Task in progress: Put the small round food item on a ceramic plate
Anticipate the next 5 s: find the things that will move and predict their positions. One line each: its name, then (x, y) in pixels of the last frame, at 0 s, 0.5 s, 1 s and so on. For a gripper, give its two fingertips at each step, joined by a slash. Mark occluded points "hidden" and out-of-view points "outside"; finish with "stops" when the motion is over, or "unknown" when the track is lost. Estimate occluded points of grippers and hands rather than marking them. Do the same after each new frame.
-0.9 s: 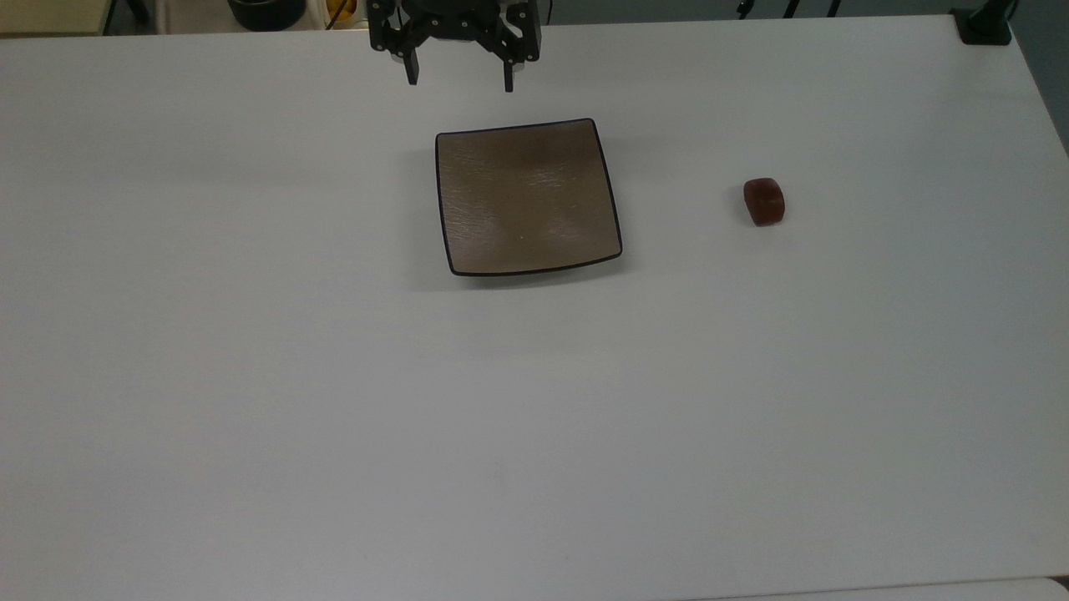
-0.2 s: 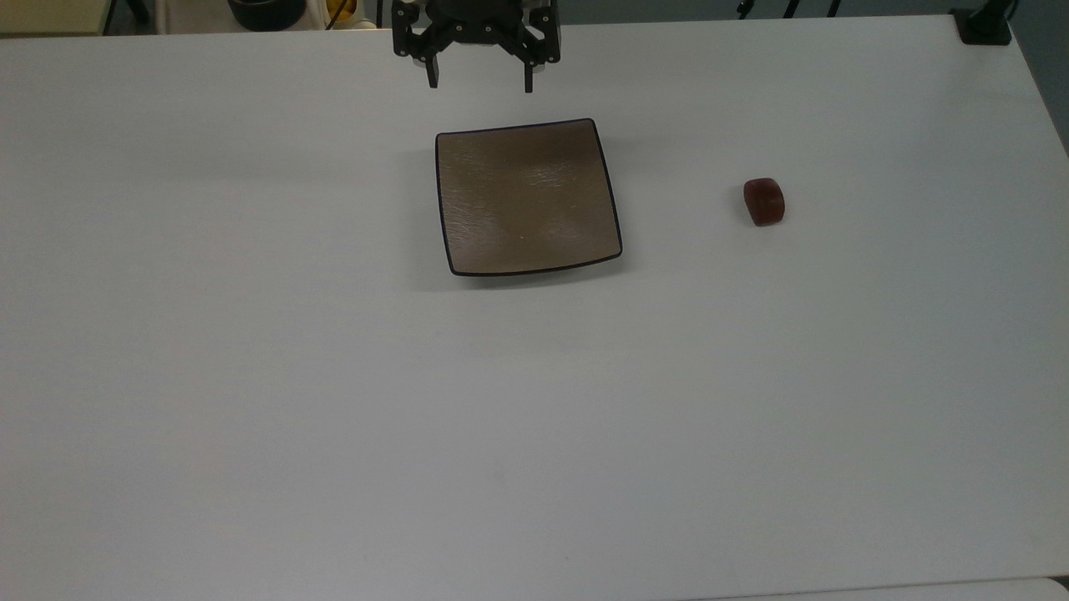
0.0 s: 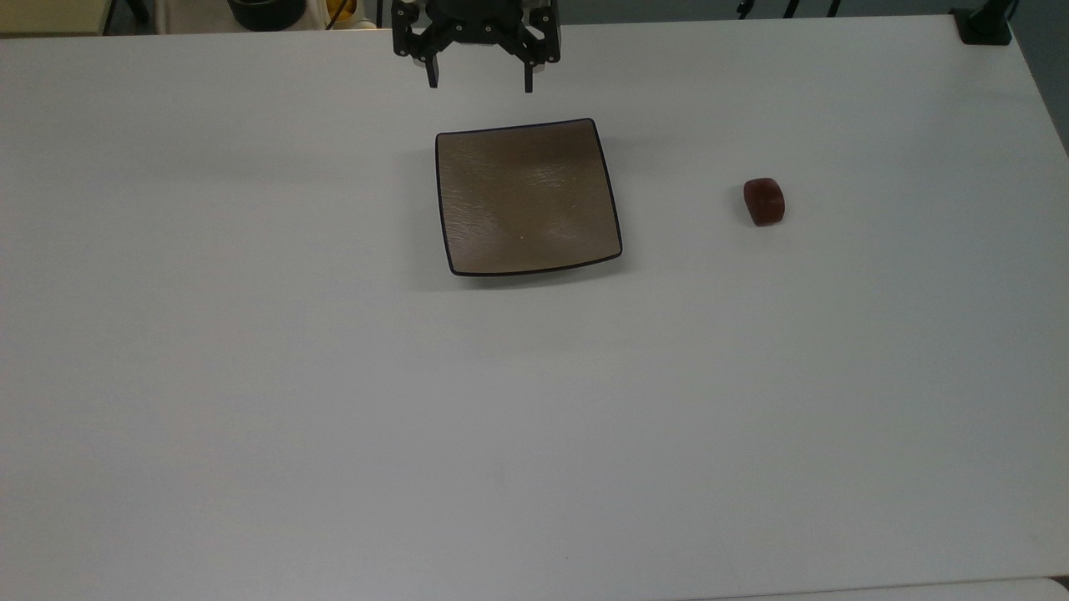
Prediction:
small reddish-brown food item: (763, 202) (763, 202) (763, 202) (763, 202) (763, 202) (763, 202) (762, 200) (717, 160) (628, 176) (559, 182) (521, 204)
gripper: (437, 81)/(524, 87) (499, 95)/(586, 92) (623, 141)/(706, 131) (700, 184)/(774, 171) (728, 193)/(792, 178) (748, 208)/(782, 199) (762, 207)/(768, 206) (719, 161)/(725, 160) (624, 179)/(630, 178) (554, 182)/(563, 181) (505, 184)/(544, 180)

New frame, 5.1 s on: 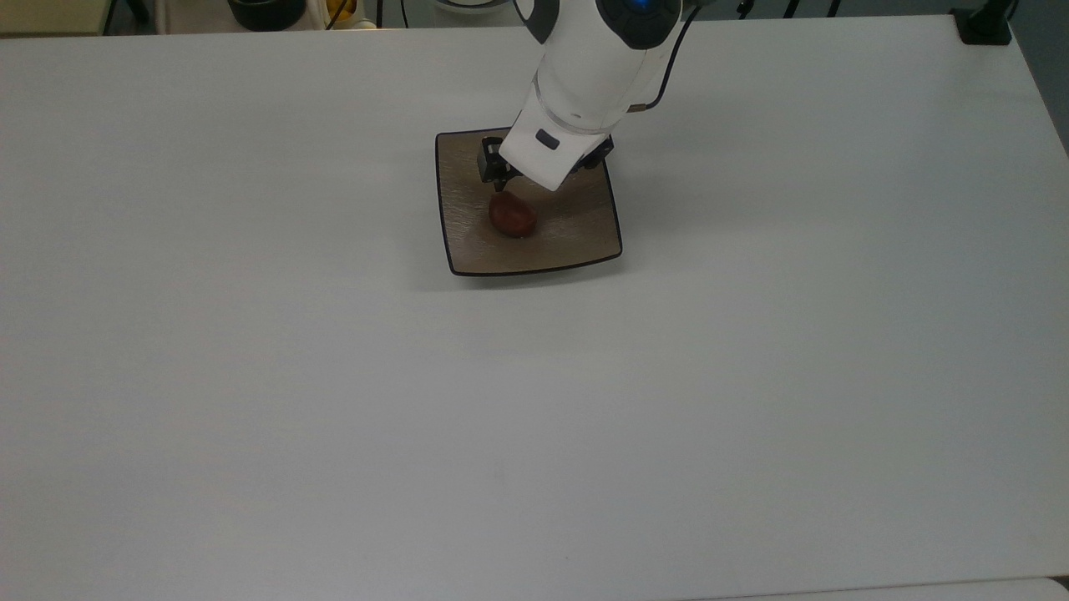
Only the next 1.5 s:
gripper: (499, 184)/(550, 178) (497, 167)/(570, 160) (467, 85)/(553, 81) (433, 45)/(522, 44)

